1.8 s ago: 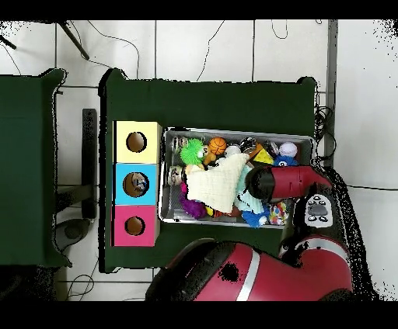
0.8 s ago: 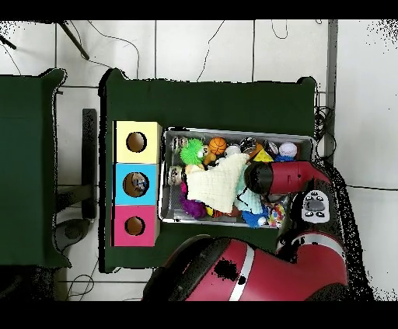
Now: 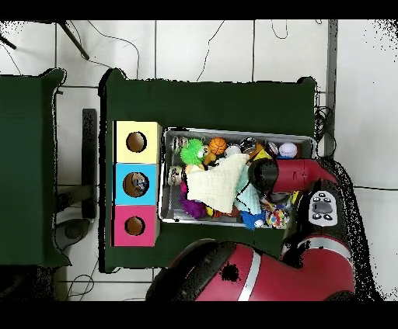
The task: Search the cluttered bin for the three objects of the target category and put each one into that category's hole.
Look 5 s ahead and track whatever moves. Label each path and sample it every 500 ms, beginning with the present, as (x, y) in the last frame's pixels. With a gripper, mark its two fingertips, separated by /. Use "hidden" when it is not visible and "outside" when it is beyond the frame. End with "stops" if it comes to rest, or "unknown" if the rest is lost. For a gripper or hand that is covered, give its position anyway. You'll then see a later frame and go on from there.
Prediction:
gripper: (279, 195)/(290, 190) (279, 195)/(289, 190) (281, 197)/(292, 193) (286, 202)/(299, 198) (286, 184)/(299, 181) (287, 159)/(300, 155) (275, 167)/(287, 163) (269, 182)/(280, 178) (275, 186)/(286, 181) (280, 189)/(291, 184) (284, 188)/(294, 182)

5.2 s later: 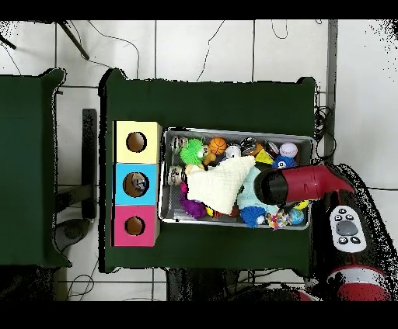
light blue cloth: (257, 189) (259, 187) (260, 187) (261, 187) (261, 187) (260, 187) (239, 188) (214, 189) (190, 192) (184, 194) (201, 192)
gripper: (285, 188)/(295, 181) (289, 187)/(298, 180) (295, 183)/(299, 180) (297, 183)/(301, 179) (285, 186)/(291, 183) (263, 183)/(270, 181) (236, 184)/(242, 182) (217, 193)/(223, 191) (192, 198)/(198, 196) (179, 201)/(185, 198) (218, 199)/(224, 196)

